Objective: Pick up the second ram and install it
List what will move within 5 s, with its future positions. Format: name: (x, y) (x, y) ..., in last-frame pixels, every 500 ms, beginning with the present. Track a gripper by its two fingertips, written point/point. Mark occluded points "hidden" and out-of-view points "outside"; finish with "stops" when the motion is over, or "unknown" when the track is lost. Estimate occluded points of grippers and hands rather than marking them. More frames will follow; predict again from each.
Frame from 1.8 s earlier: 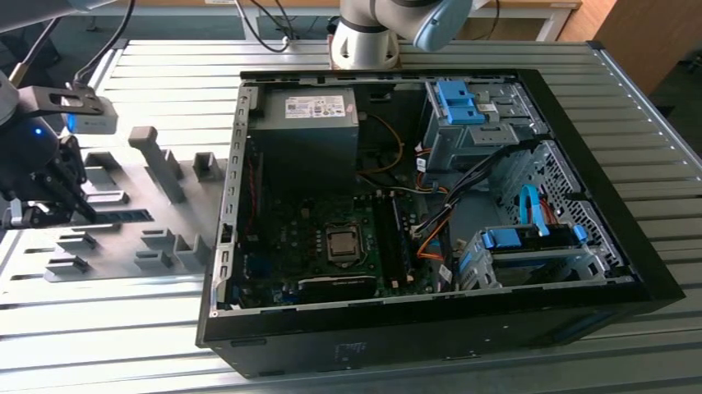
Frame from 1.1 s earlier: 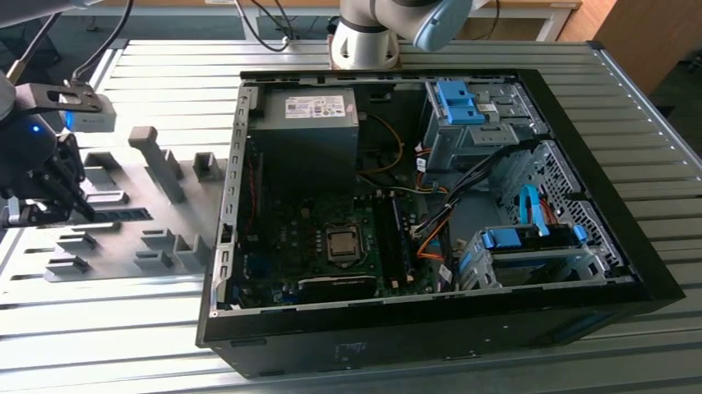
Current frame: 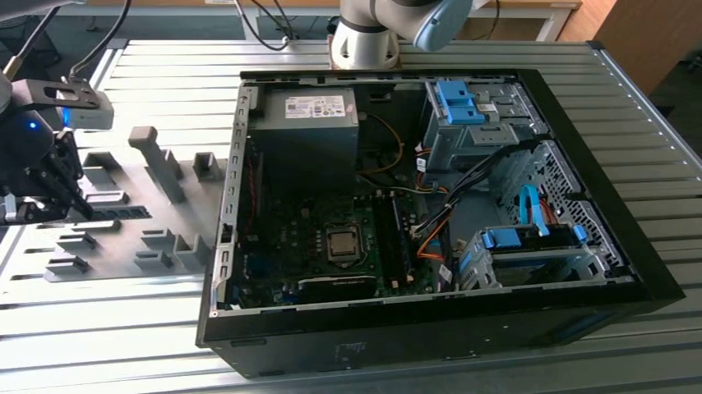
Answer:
green RAM stick: (91, 214) (90, 214) (89, 213) (88, 211) (87, 210) (86, 209) (84, 208) (84, 207) (82, 206) stops
gripper: (86, 222)/(84, 224) (84, 221)/(83, 223) (83, 220)/(82, 222) (82, 218)/(81, 221) (81, 217)/(80, 220) (80, 216)/(79, 219) (78, 215)/(77, 218) (77, 214)/(76, 217) stops

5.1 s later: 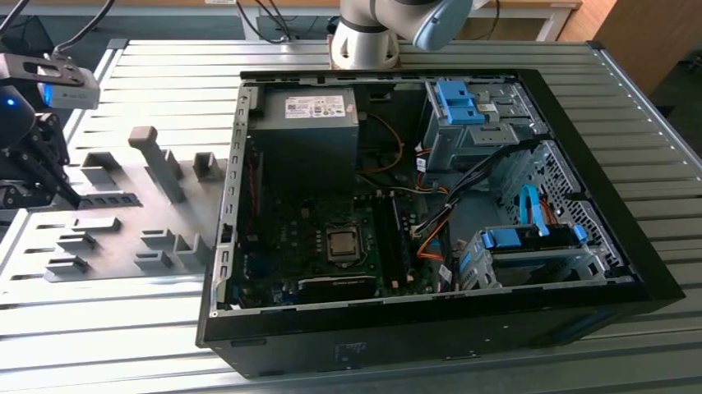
green RAM stick: (79, 202) (78, 201) (77, 200) (75, 199) (74, 197) (72, 196) (71, 194) (69, 193) (68, 191) (65, 190) (63, 187)
gripper: (73, 210)/(72, 213) (72, 209)/(71, 212) (70, 208)/(69, 211) (69, 206)/(68, 209) (67, 205)/(66, 208) (65, 203)/(64, 206) (64, 202)/(62, 205) (62, 200)/(61, 203) (60, 199)/(59, 202) stops

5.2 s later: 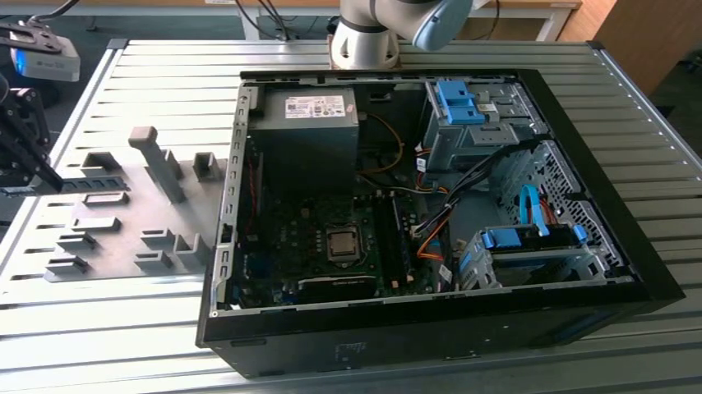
green RAM stick: (63, 186) (60, 185) (58, 182) (55, 180) (52, 176) (49, 172) (46, 169) (42, 165) (37, 161) (31, 155) (25, 150)
gripper: (56, 195)/(54, 198) (53, 192)/(52, 195) (51, 191)/(50, 193) (49, 188)/(47, 191) (46, 186)/(45, 189) (43, 183)/(41, 186) (39, 179)/(37, 182) (35, 175)/(33, 178) (30, 171)/(28, 174) (25, 166)/(23, 169) (19, 161)/(18, 164)

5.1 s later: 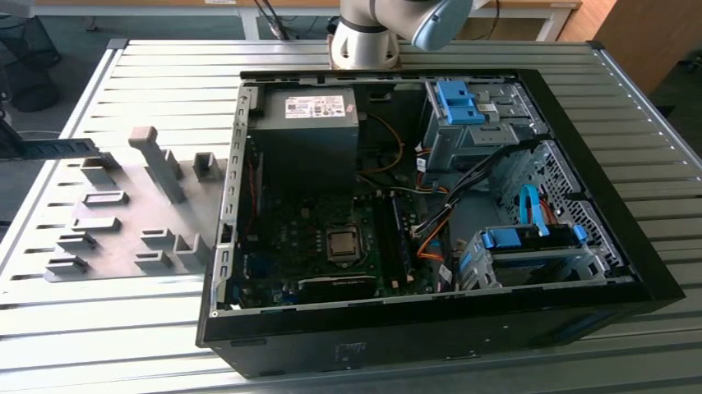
green RAM stick: (24, 149) (17, 142) (11, 136) (5, 130) (4, 128) (3, 125) (1, 122) (1, 120) (4, 120) (7, 120) (10, 120)
gripper: (18, 160)/(16, 163) (11, 153)/(9, 156) (6, 148)/(4, 151) outside outside outside outside outside outside outside (4, 133)/(2, 136)

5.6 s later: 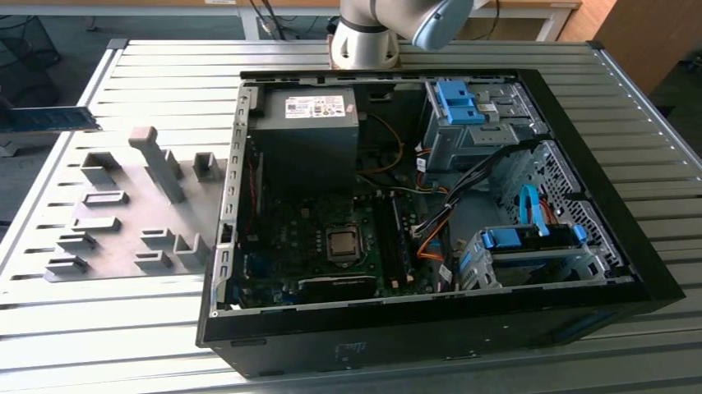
green RAM stick: (14, 120) (18, 120) (23, 120) (27, 120) (30, 120) (34, 120) (38, 120) (41, 120) (46, 120) (50, 120) (55, 119)
gripper: (9, 133)/(7, 136) (13, 133)/(11, 136) (17, 132)/(15, 136) (21, 132)/(19, 136) (24, 132)/(23, 135) (28, 132)/(27, 135) (32, 132)/(30, 135) (35, 132)/(33, 135) (39, 132)/(37, 135) (43, 132)/(42, 135) (49, 131)/(47, 135)

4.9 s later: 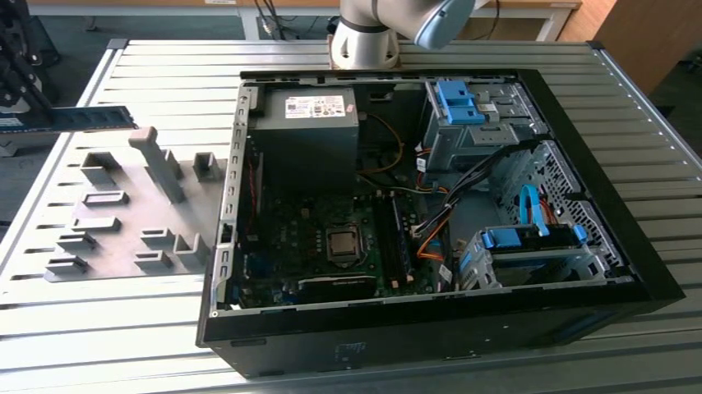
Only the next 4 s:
green RAM stick: (54, 119) (59, 119) (64, 119) (69, 119) (73, 119) (78, 119) (83, 119) (87, 119) (91, 119)
gripper: (48, 131)/(46, 135) (53, 131)/(51, 135) (58, 131)/(56, 134) (63, 131)/(61, 134) (68, 131)/(66, 134) (73, 131)/(71, 134) (77, 131)/(76, 134) (82, 130)/(80, 134) (86, 130)/(84, 133)

